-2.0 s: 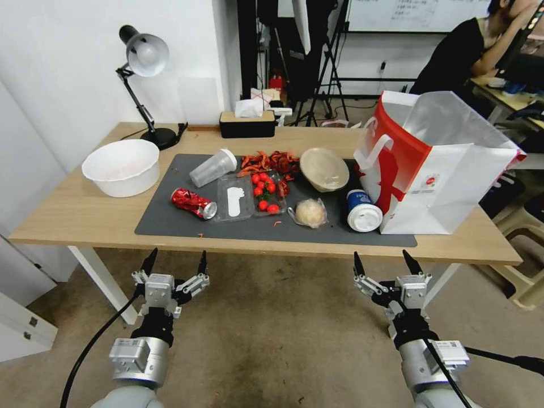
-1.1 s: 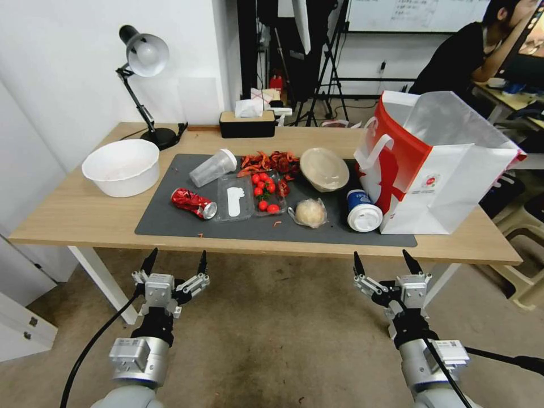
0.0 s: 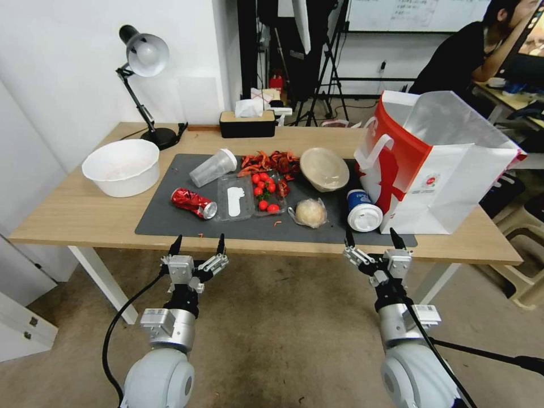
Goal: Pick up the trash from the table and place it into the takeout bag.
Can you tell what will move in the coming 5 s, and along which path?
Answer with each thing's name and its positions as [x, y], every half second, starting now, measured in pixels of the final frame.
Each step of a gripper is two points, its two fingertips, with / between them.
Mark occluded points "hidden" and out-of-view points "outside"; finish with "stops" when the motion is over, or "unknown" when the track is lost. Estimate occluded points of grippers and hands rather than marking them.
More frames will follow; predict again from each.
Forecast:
blue paper cup with white lid: [362, 211] [362, 211] [362, 211] [365, 210] [364, 209] [360, 203] [355, 160] hidden hidden hidden hidden
robot's left gripper: [184, 237]/[223, 236] [195, 233]/[234, 234] [194, 233]/[233, 234] [193, 235]/[232, 235] [192, 236]/[231, 236] [192, 237]/[231, 236] [194, 237]/[232, 237] [195, 238]/[233, 238] [194, 239]/[232, 239] [193, 238]/[231, 238] [189, 237]/[228, 238]
robot's right gripper: [390, 229]/[348, 228] [398, 217]/[357, 213] [384, 205]/[345, 202] [384, 204]/[346, 200] [381, 213]/[352, 210] [376, 211]/[353, 208] [370, 171]/[346, 172] [472, 99]/[443, 91] [485, 115]/[448, 100] [493, 111]/[447, 93] [425, 131]/[376, 133]

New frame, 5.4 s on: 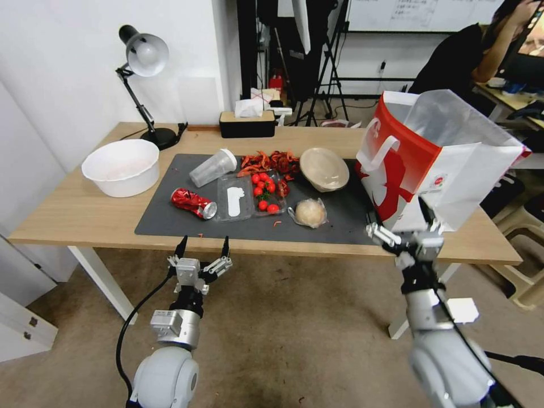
bun in plastic wrap: [309, 212] [309, 212] [309, 212] [309, 212] [309, 212] [307, 211] [391, 139] [458, 81] hidden hidden hidden
robot's right gripper: [418, 201]/[369, 204] [403, 243]/[359, 241] [381, 225]/[341, 223] [338, 202]/[303, 201] [323, 210]/[294, 210] [311, 211]/[300, 211] [310, 193]/[307, 193] [317, 178]/[314, 178] [451, 82]/[435, 77] [483, 110]/[440, 96] [479, 91]/[433, 77]

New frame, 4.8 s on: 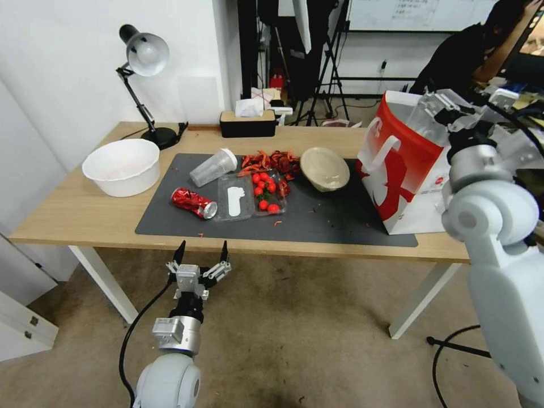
beige disposable bowl: [325, 169] [325, 169] [325, 169] [325, 169] [325, 169] [325, 169] [325, 169] [324, 167] [325, 164] [328, 153] [349, 109]
robot's right gripper: [488, 115]/[438, 103] [440, 110]/[394, 105] [408, 184]/[359, 187] [396, 245]/[350, 245] [393, 232]/[351, 227] [359, 195]/[333, 179] [345, 199]/[323, 180] [337, 192]/[324, 180] [332, 189]/[331, 187] [342, 180]/[342, 180] [358, 134]/[358, 134]

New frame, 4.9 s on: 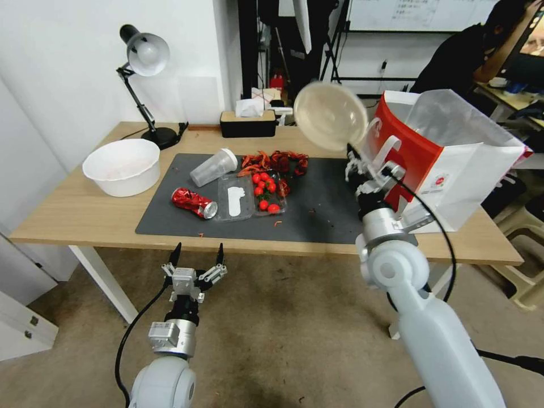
beige disposable bowl: [331, 116] [421, 77] hidden hidden hidden hidden hidden hidden hidden hidden hidden
robot's left gripper: [183, 244]/[222, 245] [182, 246]/[222, 247] [183, 247]/[223, 248] [181, 245]/[222, 246] [181, 244]/[221, 245] [180, 244]/[220, 244] [181, 245]/[221, 245] [189, 234]/[229, 235] [187, 212]/[224, 207] [193, 213]/[224, 201] [186, 205]/[218, 196]
robot's right gripper: [351, 144]/[351, 144] [440, 95]/[440, 95] [472, 112]/[459, 108] [458, 94]/[424, 85] [402, 163]/[355, 175] [421, 219]/[371, 223] [408, 252]/[362, 249] [407, 250]/[362, 246] [404, 244]/[359, 241] [403, 241]/[358, 238] [402, 239]/[357, 235]

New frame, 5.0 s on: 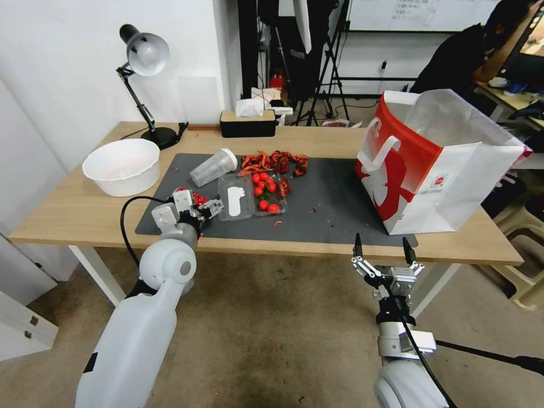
crushed red soda can: [196, 202] [192, 203] [182, 203] [175, 202] [208, 155] [280, 119] [356, 88] [434, 89] [453, 95] hidden hidden
robot's left gripper: [186, 205]/[219, 195] [182, 207]/[214, 200] [180, 209]/[206, 204] [176, 211]/[193, 208] [204, 171]/[221, 172] [265, 133]/[281, 142] [357, 96]/[373, 109] [431, 103]/[448, 118] [439, 101]/[462, 121] [418, 77]/[455, 104] [306, 97]/[339, 111]

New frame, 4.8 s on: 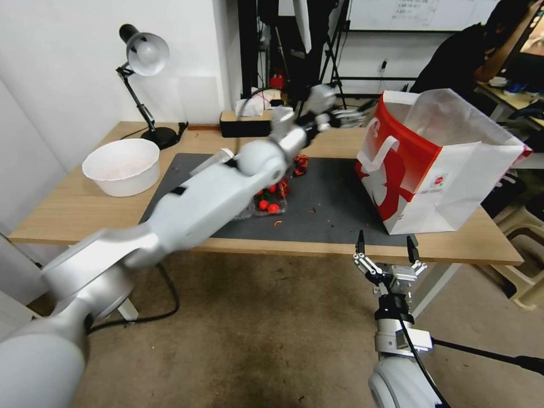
clear plastic cup: [214, 167] [214, 167] [214, 167] [214, 167] [214, 167] [214, 167] [214, 167] [214, 167] [214, 167] [215, 165] [221, 154]
robot's left gripper: [342, 82]/[376, 99] [239, 126]/[271, 134] [192, 159]/[228, 165] [157, 206]/[197, 206] [153, 226]/[192, 225] [159, 219]/[197, 221] [172, 184]/[205, 195] [177, 167]/[205, 182] [191, 163]/[213, 179] [194, 166]/[211, 179] [199, 168]/[209, 177]
robot's right gripper: [407, 237]/[361, 232] [400, 237]/[355, 232] [399, 238]/[353, 233] [400, 243]/[355, 238] [401, 248]/[356, 242] [400, 248]/[356, 243] [400, 246]/[356, 240] [401, 246]/[357, 240] [400, 244]/[355, 237] [405, 244]/[361, 237] [406, 245]/[361, 238]

